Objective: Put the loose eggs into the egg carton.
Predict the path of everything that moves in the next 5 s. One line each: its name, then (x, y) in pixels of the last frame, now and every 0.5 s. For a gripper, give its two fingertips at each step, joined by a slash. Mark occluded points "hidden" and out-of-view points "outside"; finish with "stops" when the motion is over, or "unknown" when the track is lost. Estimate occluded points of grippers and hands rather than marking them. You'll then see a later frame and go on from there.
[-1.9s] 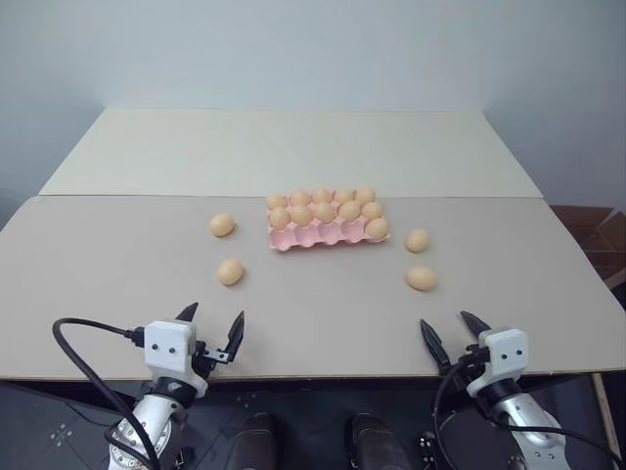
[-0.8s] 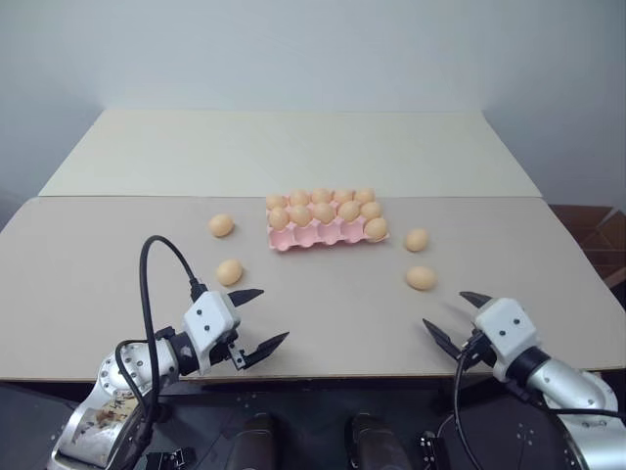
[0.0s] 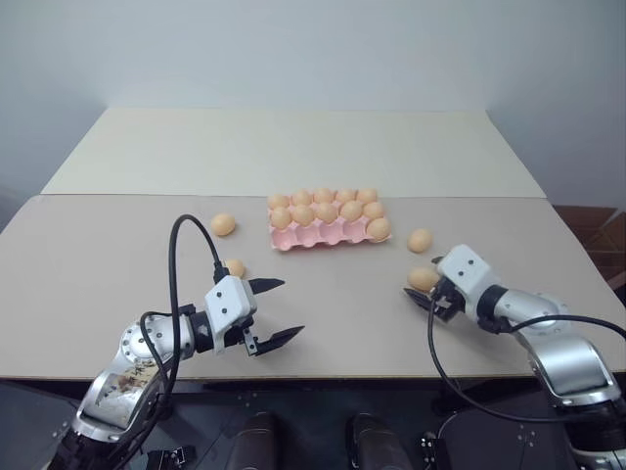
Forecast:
beige egg: (422, 279) (421, 273) (360, 212) (353, 226) (353, 227) (353, 227) (352, 227) stops
beige egg: (418, 240) (418, 240) hidden (418, 240) hidden (418, 240) (416, 240) (416, 240) (415, 238) (419, 231) (402, 227)
left gripper: (285, 282)/(305, 326) (278, 285)/(299, 327) (253, 274)/(285, 306) (250, 275)/(282, 306) (253, 276)/(285, 309) (275, 279)/(301, 316) (287, 277)/(310, 316) (295, 279)/(318, 320) (294, 282)/(317, 322) (283, 283)/(308, 320) (270, 280)/(297, 314)
right gripper: (404, 289)/(431, 260) (408, 278)/(428, 262) (349, 215)/(371, 204) (340, 226)/(363, 215) (345, 203)/(380, 191) (384, 275)/(420, 267) (405, 263)/(451, 262) (402, 235)/(443, 234) (400, 234)/(431, 232) (406, 229)/(433, 228) (385, 222)/(415, 221)

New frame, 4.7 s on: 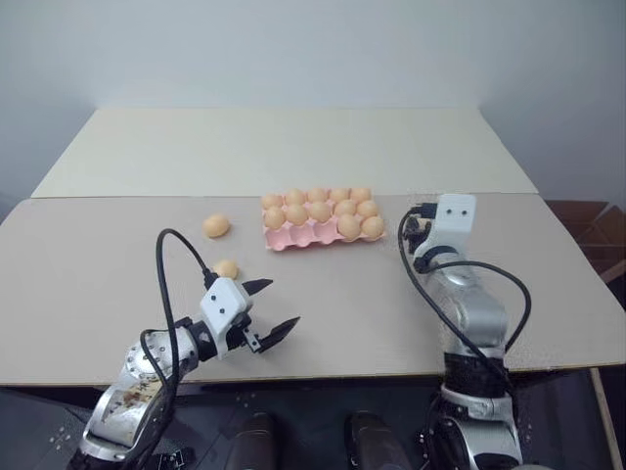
beige egg: (424, 226) (387, 228) (350, 230) (324, 231) (326, 232) (329, 232) (330, 232) stops
beige egg: (225, 272) (224, 273) (224, 273) (223, 273) (226, 273) (228, 272) (229, 272) (235, 269) (261, 248) (293, 223) (306, 226)
left gripper: (273, 281)/(300, 316) (267, 279)/(295, 313) (262, 276)/(291, 309) (256, 274)/(287, 306) (234, 277)/(269, 300) (211, 280)/(252, 294) (206, 269)/(245, 279) (218, 261)/(248, 269) (248, 241)/(272, 249) (280, 217)/(304, 226) (294, 217)/(316, 227)
right gripper: (409, 223)/(437, 223) (369, 222)/(399, 219) (328, 220)/(362, 214) (296, 205)/(333, 197) (319, 262)/(348, 236) (343, 319)/(363, 276) (342, 322)/(359, 275) (340, 316)/(357, 269) (341, 312)/(360, 266) (342, 304)/(363, 261) (342, 291)/(369, 253)

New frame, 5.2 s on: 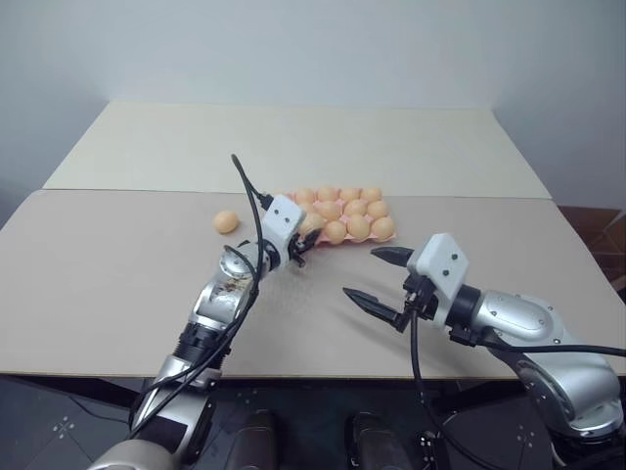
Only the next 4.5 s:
beige egg: (226, 222) (226, 222) (223, 222) (223, 222) (222, 223) (240, 218) (276, 214) (282, 220) (280, 230) (281, 234)
left gripper: (295, 217)/(322, 228) (290, 207)/(325, 220) (213, 226)/(255, 238) (205, 215)/(241, 223) (204, 211)/(234, 217) (228, 211)/(253, 218) (265, 208)/(289, 218) (271, 214)/(294, 224) (268, 220)/(294, 231) (263, 211)/(297, 224)
right gripper: (342, 288)/(370, 252) (341, 292)/(369, 255) (332, 292)/(361, 256) (299, 278)/(331, 241) (277, 271)/(310, 233) (288, 276)/(318, 237) (327, 295)/(354, 255) (346, 310)/(371, 268) stops

